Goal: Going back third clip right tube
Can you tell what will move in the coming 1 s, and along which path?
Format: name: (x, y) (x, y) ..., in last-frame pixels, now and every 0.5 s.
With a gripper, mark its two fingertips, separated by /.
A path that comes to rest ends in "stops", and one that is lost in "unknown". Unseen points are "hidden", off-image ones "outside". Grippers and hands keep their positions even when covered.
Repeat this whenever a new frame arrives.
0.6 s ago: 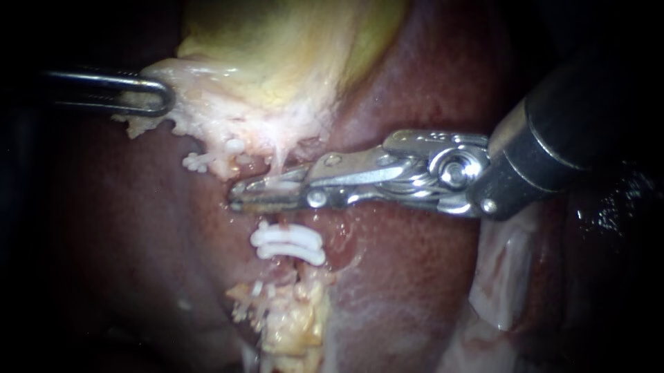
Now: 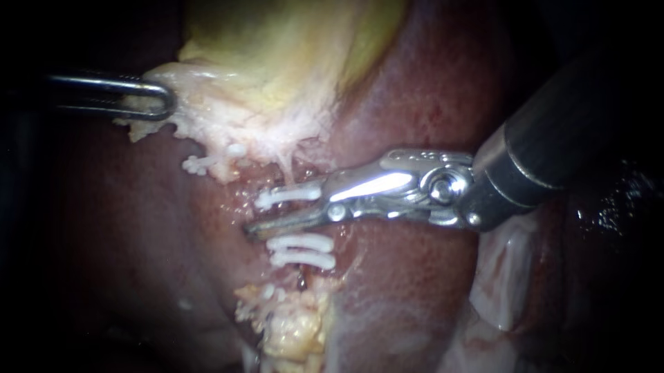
white surgical clip: (301, 242) (303, 230) (304, 229)
right gripper: (259, 199)/(248, 230) (291, 181)/(284, 227) (339, 188)/(335, 243)

